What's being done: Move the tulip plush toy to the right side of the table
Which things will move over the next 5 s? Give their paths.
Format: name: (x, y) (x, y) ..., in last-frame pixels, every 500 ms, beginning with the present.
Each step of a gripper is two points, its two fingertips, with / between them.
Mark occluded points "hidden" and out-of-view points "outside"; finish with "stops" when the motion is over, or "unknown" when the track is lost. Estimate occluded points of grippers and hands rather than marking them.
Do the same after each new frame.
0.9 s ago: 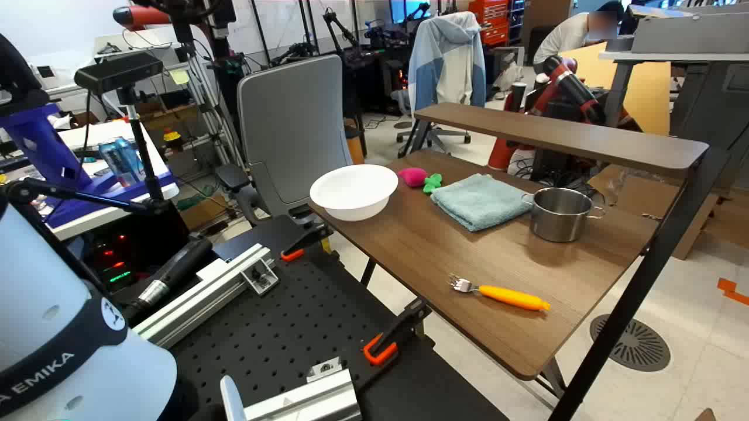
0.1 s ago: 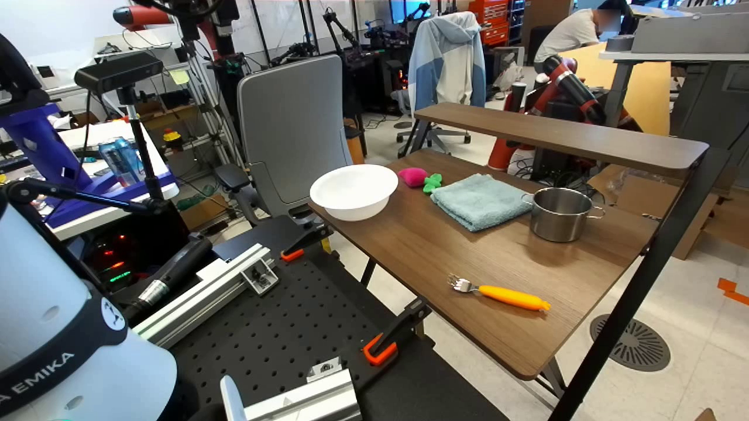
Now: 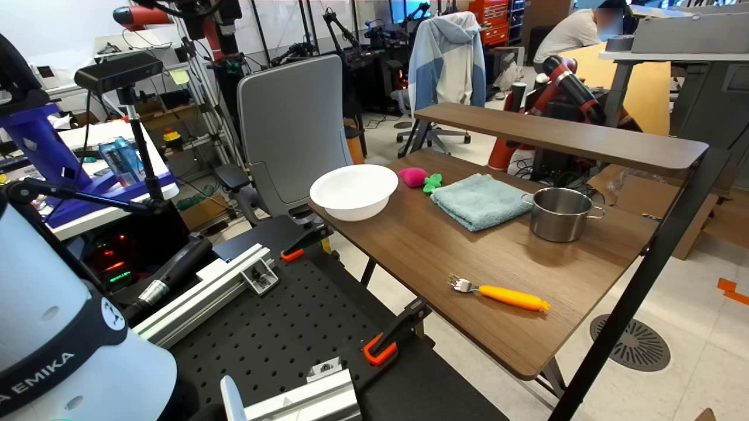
gripper: (231, 52)/(201, 39) (297, 56)/(282, 39) (352, 92)/(349, 71) (378, 125)/(383, 106) (398, 147)/(407, 129) (406, 167)/(417, 150) (413, 178)/(426, 163) (413, 183)/(427, 170) (417, 190)/(428, 181) (421, 190)/(423, 188) (424, 183)/(425, 182)

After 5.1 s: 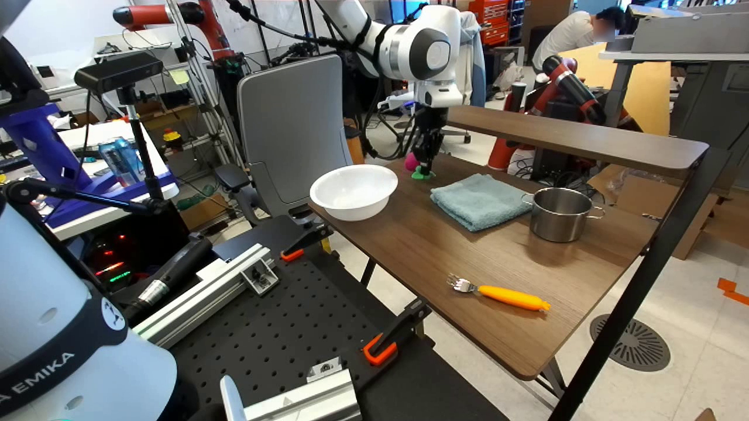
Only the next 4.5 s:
pink and green tulip plush toy: (418, 166) (412, 167) (405, 168) (402, 175) (410, 205) (418, 236) (423, 253) stops
gripper: (426, 174)/(427, 173) (425, 139)/(425, 138) (413, 142)/(414, 141) (412, 189)/(413, 188) (422, 227)/(423, 226) (433, 259)/(435, 258) (436, 268)/(437, 267) (431, 267)/(443, 254) (426, 243)/(444, 219) (418, 162)/(436, 135)

